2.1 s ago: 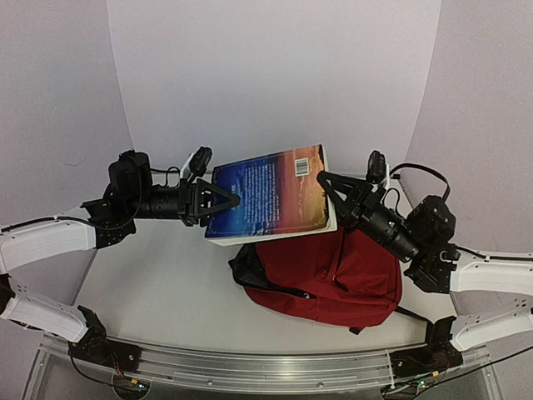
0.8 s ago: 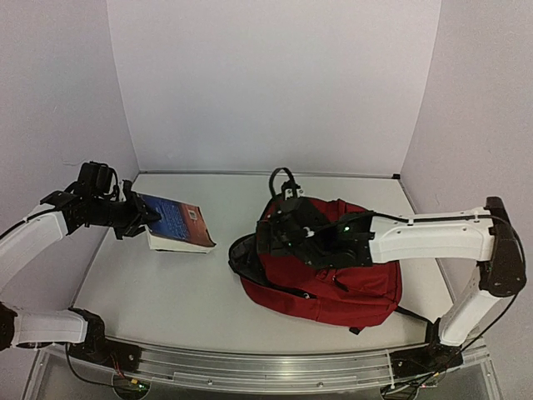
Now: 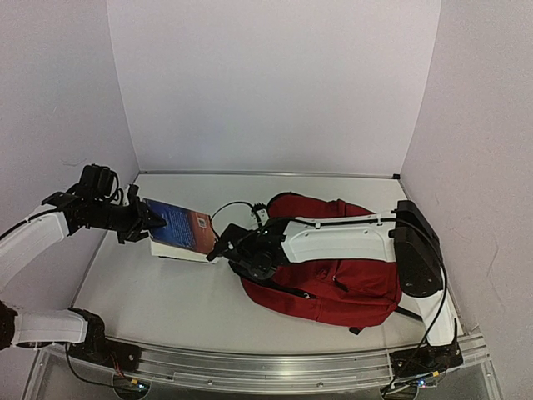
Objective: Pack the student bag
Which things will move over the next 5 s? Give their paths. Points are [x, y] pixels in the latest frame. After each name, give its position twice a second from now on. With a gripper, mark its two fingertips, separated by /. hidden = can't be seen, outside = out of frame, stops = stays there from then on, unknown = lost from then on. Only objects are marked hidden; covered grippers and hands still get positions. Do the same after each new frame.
blue and orange paperback book: [181, 232] [211, 223] [244, 230] [246, 222] [251, 224] [259, 231] [284, 241] [290, 242] [289, 242] [298, 243] [308, 244]
red backpack: [320, 262] [320, 262] [307, 263] [306, 262] [305, 262] [305, 262] [304, 261] [301, 260] [299, 259] [303, 260] [310, 261]
left gripper: [167, 223]/[166, 232] [192, 215]/[189, 225] [226, 219]/[222, 229] [228, 210]/[225, 220] [234, 211]/[231, 221] [242, 220]/[239, 230] [268, 229]/[265, 239] [279, 231]/[273, 240] [275, 231]/[270, 239] [281, 230]/[277, 236] [291, 230]/[288, 236]
right gripper: [207, 258]/[222, 260] [283, 202]/[286, 206] [272, 207]/[275, 210] [274, 203]/[277, 207] [276, 201]/[278, 205] [277, 200]/[280, 203] [274, 196]/[277, 200] [274, 192]/[277, 196] [276, 191]/[279, 195] [276, 193]/[279, 196] [273, 193]/[277, 199]

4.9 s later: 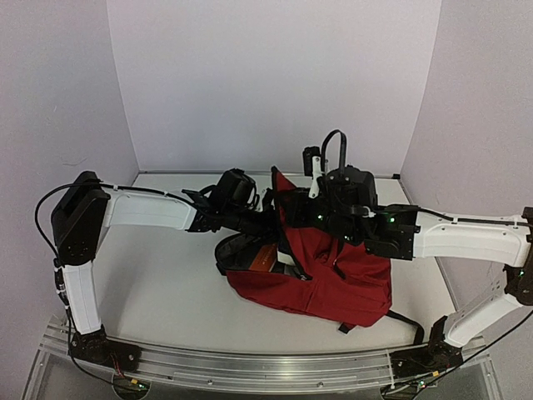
left gripper: [291, 230]/[288, 236] [281, 242]/[278, 247] [265, 261]/[263, 265] [277, 273]/[274, 278] [294, 279]/[291, 283] [300, 282]/[297, 285] [304, 286]/[302, 288] [301, 282]/[299, 285] [279, 269]/[277, 272] [276, 267]/[274, 272] [291, 274]/[289, 280]
right gripper: [276, 194]/[278, 198] [293, 200]/[299, 209] [331, 216]/[337, 222] [338, 223]/[344, 229] [337, 227]/[343, 233] [338, 228]/[344, 234] [339, 229]/[345, 235] [337, 235]/[343, 241] stops

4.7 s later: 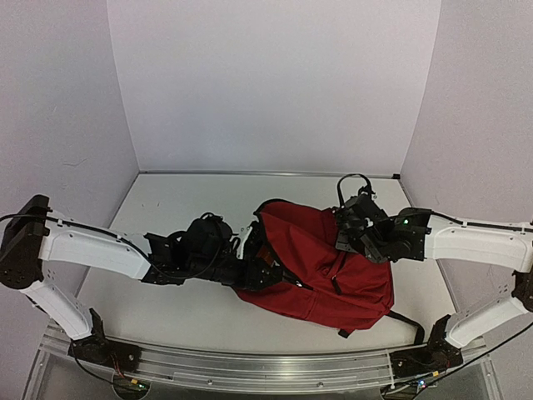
left gripper: [285, 271]/[282, 278] [297, 277]/[294, 281] [298, 277]/[297, 281] [287, 274]/[285, 277] [256, 264]/[254, 266] [240, 253]/[238, 256] [239, 254]/[238, 256] [238, 254]/[237, 257] [234, 252]/[232, 255] [221, 241]/[220, 243] [204, 229]/[203, 232]
right gripper: [336, 238]/[342, 243] [339, 237]/[345, 242] [340, 237]/[346, 243] [341, 238]/[347, 244] [340, 237]/[346, 243] [334, 223]/[341, 231] [287, 240]/[295, 247] [269, 262]/[278, 269] [257, 279]/[265, 285] [266, 283]/[271, 287] [279, 290]/[283, 292]

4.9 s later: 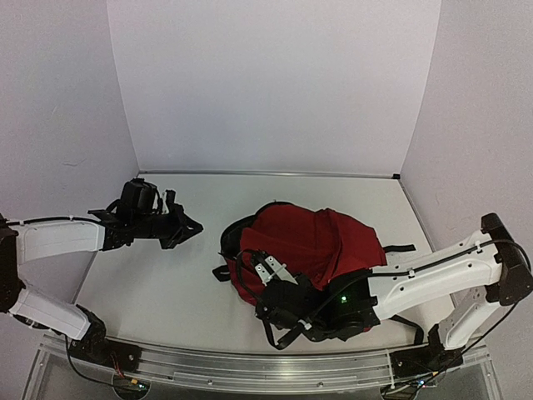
left gripper: [203, 227]/[202, 229] [212, 242]/[208, 249] [220, 257]/[214, 267] [225, 254]/[220, 265] [226, 250]/[223, 258] [227, 246]/[225, 249] [230, 239]/[228, 248] [234, 232]/[231, 248] [243, 250]/[238, 271] [238, 260]/[231, 277] [233, 263]/[226, 277]

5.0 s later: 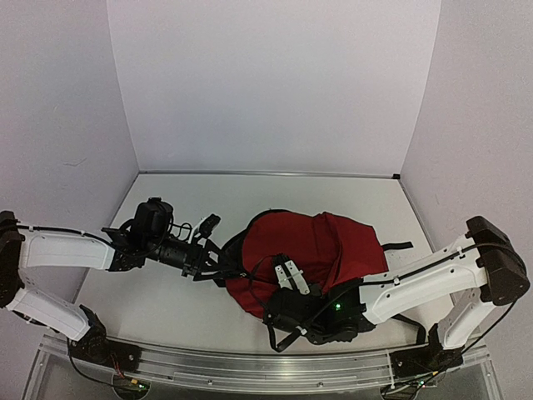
left gripper: [233, 263]/[226, 277] [232, 270]/[223, 283] [242, 273]/[235, 290] [247, 277]/[243, 288] [242, 274]/[240, 278] [230, 264]/[228, 267] [223, 262]/[221, 264] [222, 263]/[220, 265] [221, 258]/[219, 261] [218, 242]/[217, 244] [233, 254]/[229, 259]
right gripper: [284, 297]/[287, 299] [284, 297]/[287, 299] [284, 297]/[287, 299] [284, 297]/[287, 299] [282, 296]/[286, 298] [279, 293]/[283, 296] [261, 283]/[269, 289] [238, 278]/[248, 285] [227, 282]/[237, 289] [243, 296]/[248, 300] [252, 302]/[256, 305]

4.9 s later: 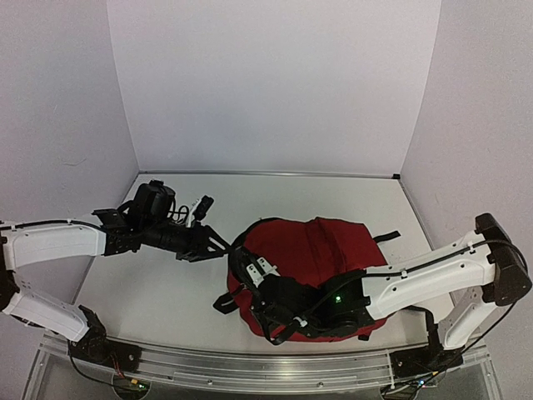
left gripper: [232, 248]/[227, 253] [239, 278]/[233, 283] [247, 287]/[242, 293] [247, 285]/[243, 291] [242, 282]/[239, 287] [236, 279]/[234, 283] [230, 275]/[228, 277] [227, 262]/[226, 265] [228, 247]/[227, 250] [227, 231]/[225, 233] [224, 231]/[222, 233]
right gripper: [252, 302]/[256, 305] [252, 302]/[256, 305] [252, 302]/[256, 305] [252, 302]/[256, 305] [252, 301]/[255, 304] [251, 300]/[254, 303] [250, 299]/[253, 302] [250, 300]/[253, 302] [251, 300]/[254, 302] [241, 306]/[250, 304] [215, 265]/[224, 277]

